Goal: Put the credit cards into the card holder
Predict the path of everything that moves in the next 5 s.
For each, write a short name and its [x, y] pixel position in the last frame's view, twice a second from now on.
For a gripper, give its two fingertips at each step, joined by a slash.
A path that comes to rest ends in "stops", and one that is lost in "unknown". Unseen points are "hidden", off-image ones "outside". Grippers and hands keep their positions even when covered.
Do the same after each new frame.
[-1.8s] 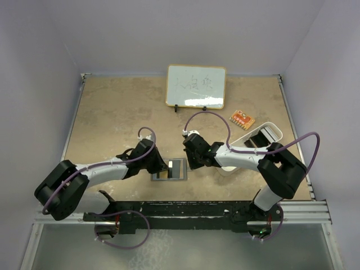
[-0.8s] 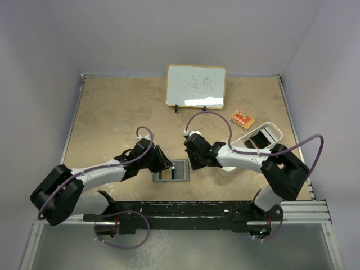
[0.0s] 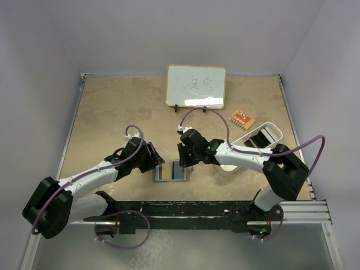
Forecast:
gold credit card: [165, 170] [166, 170] [167, 170] [170, 170] [173, 170] [176, 170] [179, 170] stops
robot's left gripper: [155, 165]/[163, 161] [157, 164]/[165, 160] [161, 165]/[168, 160] [169, 163]/[173, 157] [171, 164]/[175, 158] [175, 164]/[180, 158] [173, 165]/[180, 159] [162, 154]/[177, 151] [148, 145]/[167, 146] [145, 144]/[164, 146] [144, 146]/[164, 147]
robot's right gripper: [180, 164]/[184, 163] [180, 166]/[183, 165] [179, 166]/[182, 165] [178, 166]/[181, 165] [181, 166]/[184, 165] [188, 157]/[193, 156] [210, 135]/[218, 132] [248, 122]/[256, 120] [263, 125]/[272, 122] [261, 135]/[271, 130] [265, 133]/[271, 131]

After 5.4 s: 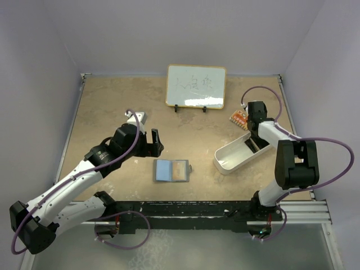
black credit card: [263, 138] [262, 136] [262, 133] [231, 139] [201, 146] [181, 153] [180, 161] [179, 168] stops
robot's left gripper: [143, 145]/[163, 147] [140, 147]/[161, 148] [141, 157]/[158, 155] [144, 166]/[156, 163] [150, 170]/[157, 168] [154, 170]/[156, 170] [155, 172]/[155, 171] stops
robot's right gripper: [266, 133]/[267, 132] [266, 133]/[266, 133] [265, 125]/[265, 125] [248, 112]/[248, 112] [203, 131]/[203, 131] [181, 149]/[181, 149] [180, 164]/[180, 164] [181, 166]/[181, 166] [183, 166]/[183, 166] stops

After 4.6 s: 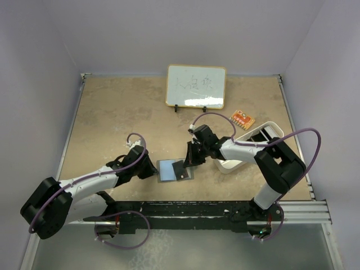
black credit card: [180, 170] [179, 169] [179, 168] [175, 168] [172, 169] stops
robot's left gripper: [157, 172]/[158, 171] [158, 172]/[158, 172] [159, 172]/[160, 171] [159, 172]/[160, 171] [159, 172]/[160, 171] [159, 172]/[160, 172] [152, 173]/[160, 169] [150, 159]/[162, 156] [146, 151]/[162, 149] stops
robot's right gripper: [184, 165]/[184, 165] [185, 164]/[185, 164] [182, 164]/[182, 164] [180, 162]/[180, 162] [175, 166]/[175, 166] [173, 166]/[174, 167] [173, 159]/[179, 158] [199, 128]/[208, 125] [242, 118]/[252, 114] [259, 128]/[268, 124] [261, 134]/[269, 129]

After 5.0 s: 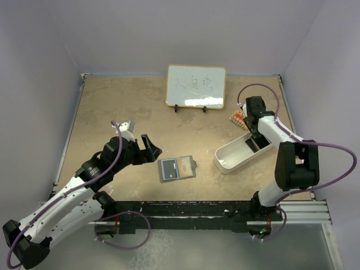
robot's right gripper: [261, 134]/[269, 129] [265, 135]/[271, 131] [267, 133]/[269, 132] [264, 131]/[264, 131] [249, 122]/[249, 122] [255, 132]/[255, 132] [267, 128]/[267, 128] [269, 129]/[269, 129] [267, 127]/[267, 127] [267, 128]/[267, 128] [268, 123]/[268, 123]

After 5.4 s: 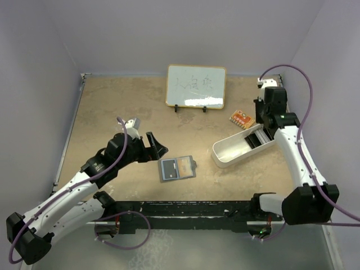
glossy black credit card: [259, 117] [221, 130] [204, 129] [196, 131] [189, 135] [182, 140] [178, 151] [174, 161] [173, 168] [174, 170] [174, 171]
robot's left gripper: [152, 151]/[167, 149] [160, 148]/[172, 144] [168, 143]/[174, 137] [177, 135]/[180, 128] [180, 132]/[181, 126] [180, 136]/[180, 136] [176, 149]/[177, 148] [170, 156]/[171, 156] [170, 164]/[171, 164] stops
robot's right gripper: [261, 115]/[261, 115] [222, 126]/[222, 126] [207, 124]/[207, 124] [197, 126]/[197, 126] [188, 131]/[188, 131] [187, 139]/[189, 140] [192, 150]/[197, 150] [192, 155]/[198, 154] [189, 161]/[196, 159] [195, 161]/[196, 160] [196, 161]/[196, 161]

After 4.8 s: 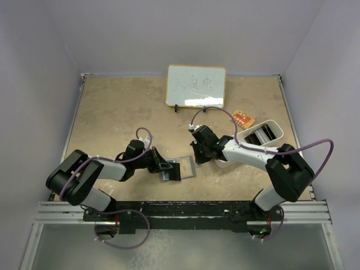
robot's left gripper: [172, 167]/[172, 166] [170, 166]/[170, 166] [171, 166]/[172, 165] [172, 164]/[173, 164] [172, 162]/[173, 161] [173, 163]/[174, 161] [168, 161]/[174, 158] [171, 164]/[177, 160] [176, 166]/[182, 161] [172, 162]/[178, 158] [168, 162]/[168, 161]

